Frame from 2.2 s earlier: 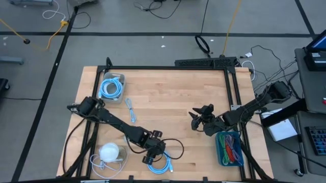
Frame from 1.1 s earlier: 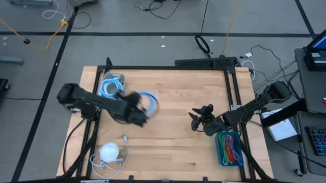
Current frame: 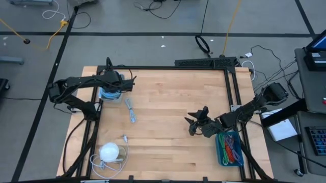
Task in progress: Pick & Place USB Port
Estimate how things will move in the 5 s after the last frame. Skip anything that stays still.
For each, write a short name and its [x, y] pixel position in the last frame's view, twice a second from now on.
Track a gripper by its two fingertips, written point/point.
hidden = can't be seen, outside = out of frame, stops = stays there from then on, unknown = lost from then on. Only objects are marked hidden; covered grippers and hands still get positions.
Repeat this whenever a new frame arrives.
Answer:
small light blue USB cable: [130, 110] [130, 110] [130, 110] [130, 110] [130, 110] [130, 110] [130, 110] [140, 109] [160, 109] [166, 120] [158, 122]
robot's left gripper: [101, 82]/[103, 83] [100, 88]/[101, 88] [100, 87]/[104, 89] [99, 81]/[108, 85] [125, 101]/[127, 102] [123, 111]/[129, 115] [126, 111]/[133, 116] [138, 112]/[138, 112] [159, 114]/[159, 114] [166, 125]/[166, 125] [155, 124]/[155, 124]
robot's right gripper: [184, 117]/[187, 114] [184, 117]/[187, 114] [184, 117]/[187, 114] [184, 117]/[187, 114] [184, 117]/[187, 114] [184, 117]/[187, 114] [184, 117]/[187, 114] [184, 118]/[187, 114] [184, 121]/[184, 116] [162, 137]/[162, 131] [163, 135]/[163, 129]

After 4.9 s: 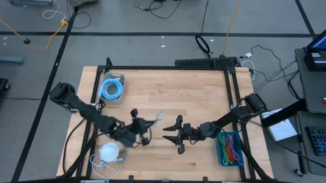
small light blue USB cable: [157, 120] [161, 131] [162, 134] [174, 133] [204, 130] [222, 145] [226, 147] stops
robot's left gripper: [155, 121]/[155, 121] [158, 135]/[158, 135] [164, 134]/[164, 134] [146, 140]/[146, 143] [135, 135]/[135, 138] [134, 132]/[134, 134] [135, 133]/[135, 135] [135, 130]/[136, 132] stops
robot's right gripper: [163, 136]/[163, 130] [163, 132]/[163, 126] [162, 132]/[162, 126] [167, 123]/[167, 123] [202, 126]/[202, 126] [224, 138]/[224, 138] [228, 144]/[228, 144] [230, 143]/[230, 143] [230, 143]/[230, 143] [232, 144]/[232, 144] [231, 143]/[233, 142]

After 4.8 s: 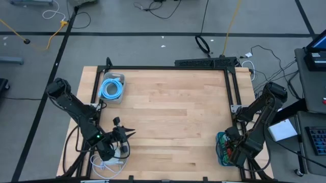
robot's left gripper: [135, 130]/[136, 132] [136, 128]/[136, 131] [124, 97]/[125, 99] [104, 92]/[104, 92] [110, 98]/[110, 98] [110, 98]/[110, 98] [115, 96]/[115, 96] [131, 94]/[131, 94] [132, 93]/[132, 93] [126, 91]/[126, 91] [125, 88]/[125, 88]
robot's right gripper: [232, 143]/[232, 143] [228, 140]/[233, 138] [213, 103]/[215, 100] [222, 87]/[222, 87] [219, 97]/[219, 97] stops

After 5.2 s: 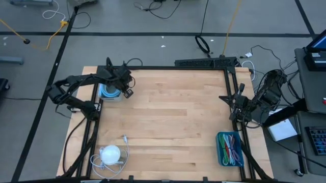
robot's left gripper: [127, 89]/[127, 89] [145, 91]/[145, 91] [140, 105]/[140, 105] [132, 110]/[132, 110] stops
robot's right gripper: [219, 97]/[219, 97] [213, 109]/[213, 109] [205, 123]/[205, 123] [204, 124]/[204, 124] [204, 123]/[204, 123] [204, 116]/[204, 116] [204, 116]/[204, 116] [204, 115]/[204, 115] [203, 107]/[203, 107] [201, 103]/[201, 103] [201, 100]/[201, 100]

